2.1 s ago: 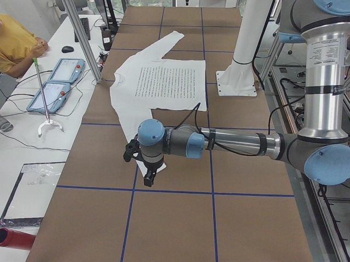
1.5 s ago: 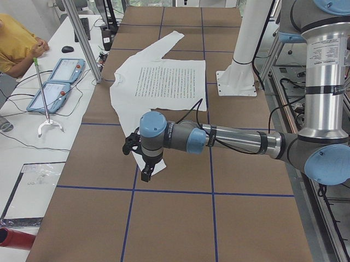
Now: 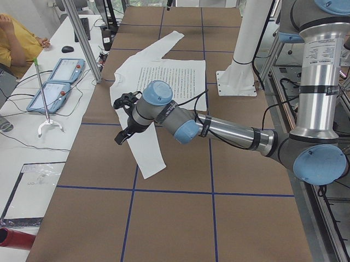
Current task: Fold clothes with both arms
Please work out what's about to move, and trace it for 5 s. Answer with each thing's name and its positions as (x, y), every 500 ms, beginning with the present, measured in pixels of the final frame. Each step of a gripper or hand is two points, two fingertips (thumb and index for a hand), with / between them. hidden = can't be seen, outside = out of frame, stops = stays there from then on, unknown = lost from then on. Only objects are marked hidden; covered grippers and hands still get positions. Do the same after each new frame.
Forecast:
hand on the left: (7, 17)/(2, 15) (9, 32)/(10, 32) (11, 59)/(13, 61) (15, 93)/(13, 98) (28, 73)/(30, 77) (37, 59)/(41, 62) (36, 59)/(39, 62) (37, 50)/(41, 53) (38, 42)/(43, 44) (37, 37)/(42, 39) (35, 36)/(39, 38)
hand on the right: (44, 41)/(49, 45) (43, 41)/(47, 46) (42, 42)/(45, 47) (39, 44)/(42, 49) (36, 42)/(37, 46) (34, 39)/(32, 43) (34, 37)/(32, 41) (36, 35)/(33, 39) stops
robot's left gripper: (120, 143)/(136, 132) (120, 143)/(136, 132) (120, 143)/(136, 132) (120, 143)/(136, 132) (120, 143)/(136, 132) (120, 143)/(136, 132) (120, 143)/(136, 132) (121, 144)/(137, 133) (122, 145)/(138, 134) (122, 148)/(138, 136) (123, 152)/(138, 140)
robot's right gripper: (168, 14)/(169, 10) (170, 28)/(171, 24) (171, 31)/(172, 28) (173, 33)/(173, 30) (174, 34)/(174, 31) (174, 34)/(175, 32) (173, 33)/(173, 33) (165, 26)/(165, 25) (151, 23)/(151, 23) (139, 37)/(140, 37) (130, 61)/(130, 61)

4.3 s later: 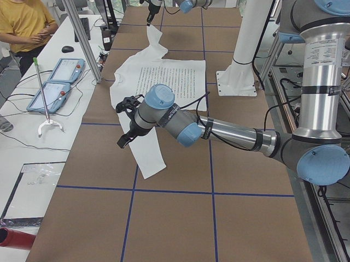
hand on the left: (39, 37)/(44, 39) (36, 37)/(41, 39) (33, 36)/(38, 38) (30, 35)/(35, 38) (34, 38)/(39, 40) (36, 39)/(42, 40) (37, 38)/(43, 39) (37, 37)/(44, 39) (34, 39)/(40, 42) (33, 39)/(39, 41) (34, 35)/(40, 37)
robot's left gripper: (122, 146)/(138, 135) (122, 150)/(138, 138) (124, 154)/(139, 142) (125, 155)/(140, 142) (123, 151)/(138, 140) (127, 149)/(141, 137) (143, 155)/(153, 141) (153, 164)/(161, 151) (156, 171)/(163, 160) (158, 170)/(164, 161) (160, 167)/(164, 161)
robot's right gripper: (146, 29)/(146, 29) (130, 50)/(130, 49) (137, 73)/(137, 72) (142, 82)/(144, 77) (137, 75)/(142, 67) (139, 50)/(143, 43) (154, 24)/(154, 18) (162, 15)/(160, 10) stops

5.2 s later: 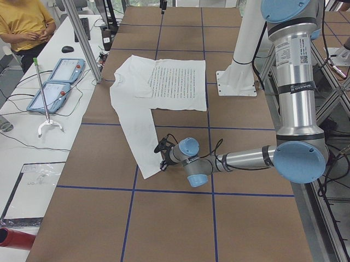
white printed long-sleeve shirt: (153, 96) (153, 95) (153, 95) (153, 93) (154, 90) (156, 87) (157, 85) stops
hand on the right: (42, 32)/(39, 35) (41, 31)/(39, 34) (41, 29)/(38, 33) (40, 28)/(38, 31) (40, 27)/(37, 30) (39, 26)/(36, 29) (40, 27)/(37, 31) (41, 28)/(40, 33) (43, 28)/(42, 32) (41, 28)/(40, 32) (40, 29)/(38, 32)
robot's left gripper: (161, 165)/(163, 162) (162, 162)/(162, 162) (158, 149)/(158, 149) (138, 123)/(138, 123) (124, 91)/(124, 91) (132, 60)/(132, 60) (149, 58)/(149, 58) (160, 57)/(160, 56) (157, 62)/(161, 53) (137, 77)/(146, 69) (124, 96)/(137, 90)
robot's right gripper: (163, 15)/(161, 9) (163, 15)/(161, 9) (163, 15)/(161, 9) (163, 15)/(161, 10) (162, 15)/(161, 10) (162, 15)/(161, 10) (162, 16)/(161, 10) (162, 16)/(161, 10) (159, 20)/(159, 14) (155, 41)/(156, 34) (151, 62)/(152, 53)

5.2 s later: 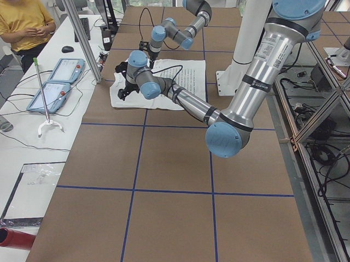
robot's left gripper: (124, 99)/(137, 93) (125, 103)/(138, 97) (125, 104)/(138, 97) (125, 104)/(138, 97) (126, 105)/(139, 98) (126, 105)/(139, 98) (126, 104)/(139, 96) (127, 103)/(139, 96) (127, 103)/(139, 95) (135, 99)/(146, 90) (161, 101)/(169, 90)
robot's right gripper: (151, 69)/(152, 59) (152, 75)/(153, 65) (152, 76)/(152, 67) (150, 78)/(151, 70) (152, 78)/(152, 72) (151, 73)/(151, 72) (150, 65)/(150, 65) (152, 62)/(152, 62) (153, 63)/(153, 57) (160, 59)/(160, 50) (176, 57)/(176, 51)

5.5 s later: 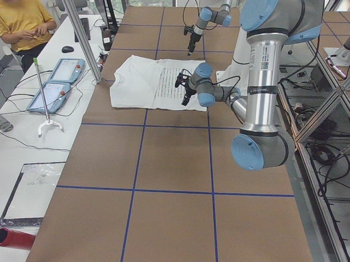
hand on the left: (30, 31)/(36, 33) (31, 39)/(36, 42) (31, 48)/(36, 51) (32, 48)/(37, 51) (33, 42)/(38, 45) (32, 37)/(38, 40) (28, 37)/(34, 39) stops
hand on the right: (38, 27)/(36, 32) (38, 32)/(35, 36) (39, 36)/(35, 41) (40, 38)/(37, 43) (40, 38)/(41, 42) (40, 37)/(43, 41) (37, 34)/(37, 39) (35, 32)/(33, 37) stops
robot's left gripper: (186, 105)/(189, 94) (197, 111)/(198, 100) (200, 111)/(201, 105) (203, 111)/(203, 106) (203, 111)/(204, 107) (203, 109)/(203, 108) (203, 105)/(203, 104) (203, 99)/(203, 99) stops
robot's right gripper: (189, 56)/(189, 50) (191, 57)/(191, 51) (192, 57)/(191, 51) (192, 58)/(192, 51) (192, 58)/(192, 52) (192, 58)/(192, 52) (192, 59)/(192, 53) (196, 62)/(197, 56) (200, 63)/(200, 58) (202, 64)/(202, 60) (203, 63)/(203, 62)

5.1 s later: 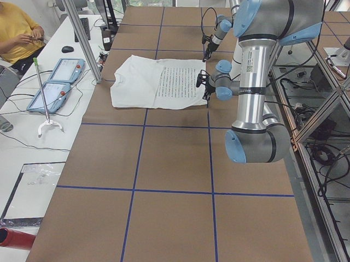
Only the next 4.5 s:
white printed long-sleeve shirt: (158, 83) (162, 79) (166, 75) (163, 75) (156, 78) (152, 79) (151, 80) (149, 80) (148, 81) (147, 82)
hand on the left: (28, 36)/(33, 38) (27, 38)/(32, 40) (26, 39)/(31, 41) (27, 35)/(33, 38) (27, 34)/(32, 36) (26, 34)/(31, 37) (26, 35)/(30, 38) (24, 33)/(28, 36) (23, 35)/(27, 37) (23, 39)/(26, 41)
hand on the right: (33, 32)/(33, 37) (33, 31)/(31, 35) (33, 30)/(30, 33) (33, 32)/(33, 37) (34, 32)/(32, 37) (33, 31)/(30, 35) (31, 29)/(27, 32) (30, 28)/(27, 32) (29, 29)/(28, 33) (29, 31)/(28, 35)
robot's left gripper: (203, 99)/(203, 99) (205, 92)/(205, 92) (208, 72)/(208, 72) (185, 66)/(185, 66) (161, 69)/(161, 69) (145, 74)/(145, 74) (133, 81)/(133, 81) (126, 87)/(126, 87) (123, 90)/(123, 90) (122, 91)/(122, 91)
robot's right gripper: (203, 62)/(203, 62) (205, 55)/(205, 54) (209, 37)/(209, 37) (196, 33)/(196, 33) (173, 30)/(173, 30) (153, 34)/(153, 34) (145, 43)/(145, 43) (143, 47)/(143, 47) stops

